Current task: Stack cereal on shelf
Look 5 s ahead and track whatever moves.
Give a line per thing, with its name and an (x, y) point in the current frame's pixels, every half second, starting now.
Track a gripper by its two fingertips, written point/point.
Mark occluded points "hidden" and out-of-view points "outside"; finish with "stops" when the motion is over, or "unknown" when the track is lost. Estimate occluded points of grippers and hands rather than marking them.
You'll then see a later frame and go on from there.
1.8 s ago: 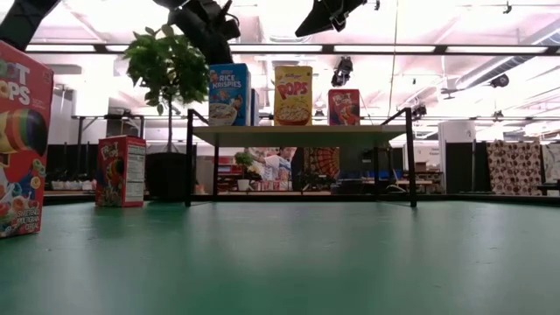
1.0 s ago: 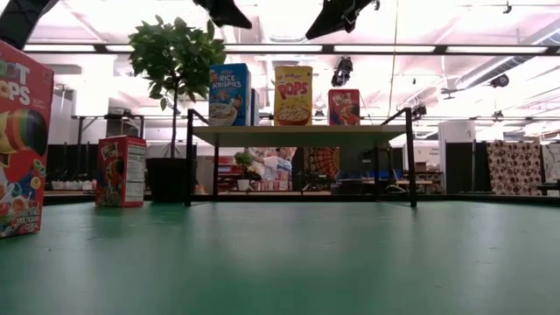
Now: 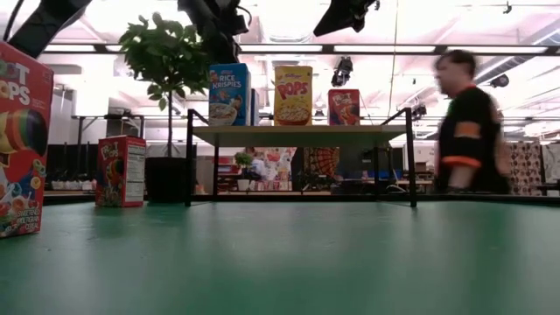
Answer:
robot's left gripper: (244, 76)/(243, 76) (253, 53)/(252, 52) outside outside outside outside outside outside outside outside outside
robot's right gripper: (314, 34)/(314, 34) (314, 37)/(314, 37) (309, 40)/(309, 40) (304, 31)/(304, 31) (334, 27)/(334, 27) outside outside outside outside outside outside

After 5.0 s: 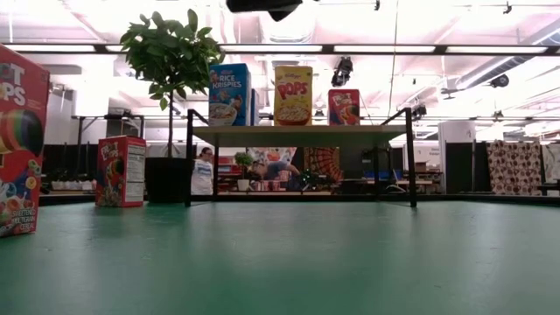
red Froot Loops box: (16, 139) (16, 139) (16, 139) (112, 83) (207, 27) (276, 23) (324, 32) (336, 57) (341, 82) (344, 85) (334, 93)
robot's left gripper: outside outside outside outside outside outside outside (327, 31)/(327, 30) (334, 59)/(335, 59) (336, 60)/(338, 58) (338, 58)/(339, 56)
robot's right gripper: outside (285, 36)/(285, 36) (311, 8)/(311, 8) outside outside outside outside outside outside stops

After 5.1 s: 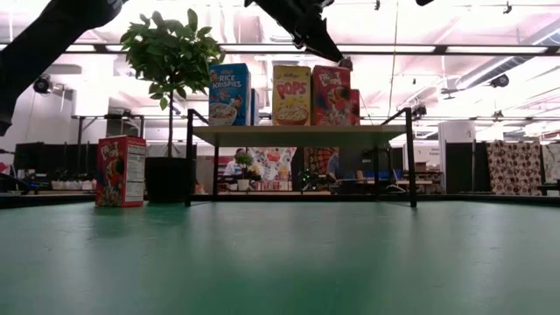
red Froot Loops box: (332, 95) (332, 95) (332, 95) (332, 95) (332, 95) (332, 95) (332, 95) (337, 95) (344, 96) (348, 99) (346, 102)
robot's left gripper: (338, 57)/(339, 55) outside outside outside outside outside outside stops
robot's right gripper: outside (375, 23)/(375, 23) (337, 39)/(337, 39) (324, 47)/(324, 48) (327, 57)/(324, 64) (325, 74)/(321, 82) (325, 75)/(321, 82) (325, 76)/(322, 81) (337, 78)/(336, 82) (342, 82)/(339, 86) (342, 82)/(339, 86)

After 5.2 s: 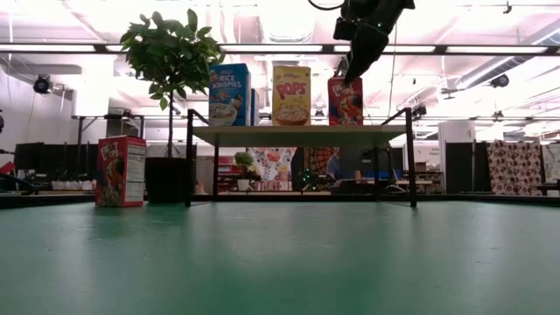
robot's left gripper: outside outside outside outside outside (227, 19)/(225, 13) (167, 93)/(163, 87) (121, 122)/(112, 126) (132, 131)/(117, 133) (133, 138)/(118, 138) (140, 141)/(127, 143)
robot's right gripper: (343, 84)/(340, 87) (345, 82)/(343, 85) (323, 66)/(323, 68) (323, 83)/(323, 83) (324, 81)/(324, 81) (326, 36)/(326, 36) (344, 22)/(344, 22) (348, 10)/(348, 10) stops

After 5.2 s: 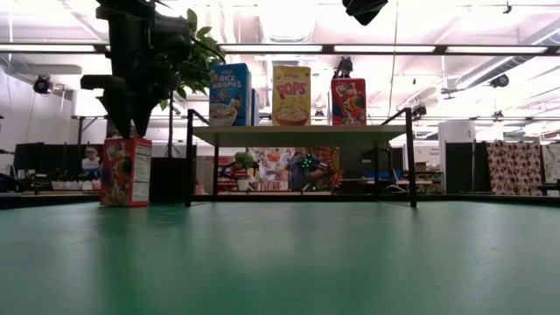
red Froot Loops box: (126, 171) (125, 171) (121, 171) (119, 162) (182, 103) (244, 44) (300, 18) (347, 39) (350, 62) (347, 74) (341, 83)
robot's left gripper: (142, 137)/(129, 139) (139, 144)/(121, 147) (134, 151)/(119, 154) (129, 143)/(119, 144) (111, 115)/(103, 109) (203, 23)/(195, 8) (294, 4)/outside (328, 26)/(329, 19) (334, 55)/(338, 53) (333, 58)/(338, 56) (337, 56)/(344, 54)
robot's right gripper: (349, 11)/(349, 11) (349, 10)/(349, 10) (349, 11)/(349, 11) (349, 10)/(349, 10) outside outside outside outside stops

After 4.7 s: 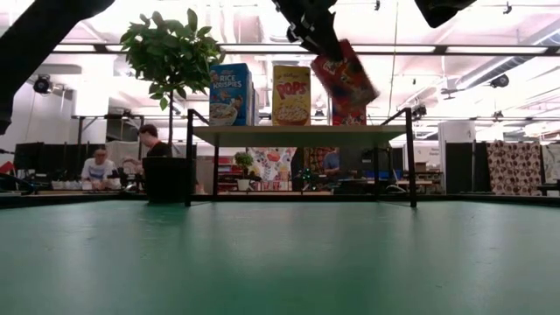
red Froot Loops box: (345, 75) (338, 88) (336, 93) (336, 93) (336, 93) (335, 93) (334, 93) (333, 93) (338, 93) (347, 92) (354, 92)
robot's left gripper: (334, 58)/(339, 56) (337, 54)/(343, 51) (318, 19)/(321, 14) (287, 14)/(287, 7) (258, 8)/outside (234, 5)/outside (233, 13)/(231, 5) stops
robot's right gripper: outside outside (400, 22)/(400, 22) (354, 31)/(354, 31) (344, 50)/(343, 51) (337, 62)/(331, 64) (335, 52)/(328, 57) (332, 67)/(325, 71) (332, 72)/(326, 75) (341, 69)/(339, 73) (349, 70)/(349, 74)

